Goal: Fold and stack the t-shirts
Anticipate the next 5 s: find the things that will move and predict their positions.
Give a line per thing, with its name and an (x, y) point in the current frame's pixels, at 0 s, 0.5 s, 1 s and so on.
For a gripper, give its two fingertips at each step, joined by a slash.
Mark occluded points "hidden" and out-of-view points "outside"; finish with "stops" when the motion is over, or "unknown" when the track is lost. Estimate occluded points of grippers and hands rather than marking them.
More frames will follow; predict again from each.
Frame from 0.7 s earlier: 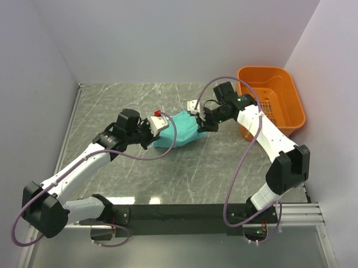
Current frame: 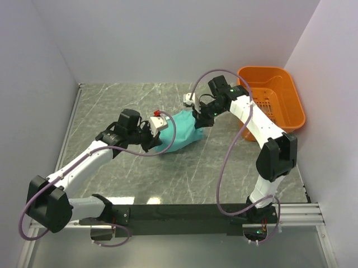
teal t-shirt: (180, 132) (177, 128) (176, 124) (176, 120) stops
robot's left gripper: (161, 143)/(161, 143) (155, 132)/(155, 132) (155, 118)/(155, 118) (152, 113)/(152, 113) (139, 103)/(153, 107) (153, 103)/(159, 103) (155, 111)/(159, 111) (147, 109)/(153, 109) (145, 95)/(152, 95) (162, 121)/(168, 121) (160, 129)/(166, 129)
robot's right gripper: (195, 127)/(195, 127) (187, 119)/(187, 119) (188, 107)/(188, 107) (189, 105)/(189, 105) (189, 98)/(198, 93) (184, 110)/(185, 109) (190, 118)/(192, 117) (192, 117)/(192, 117) (184, 94)/(184, 94) (188, 98)/(189, 98) (190, 96)/(191, 96)

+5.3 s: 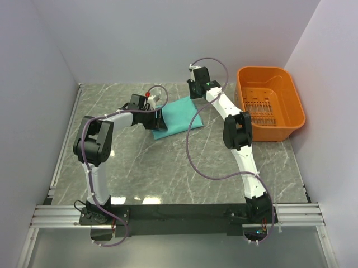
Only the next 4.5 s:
teal t-shirt: (176, 118) (176, 117) (176, 117) (176, 117) (167, 117) (132, 112) (116, 111) stops
robot's left gripper: (159, 129)/(167, 129) (147, 110)/(161, 109) (143, 128)/(157, 124) (152, 124)/(155, 123) (146, 122)/(146, 122) (104, 122)/(104, 122) (86, 119)/(96, 112) (97, 108)/(113, 103) (104, 126)/(122, 126) (105, 132)/(123, 131)
robot's right gripper: (191, 97)/(193, 96) (189, 97)/(197, 91) (201, 132)/(207, 123) (212, 132)/(219, 124) (214, 131)/(221, 124) (214, 132)/(220, 124) (215, 132)/(221, 124) (233, 127)/(251, 118) (255, 126)/(277, 129) (262, 126)/(283, 131)

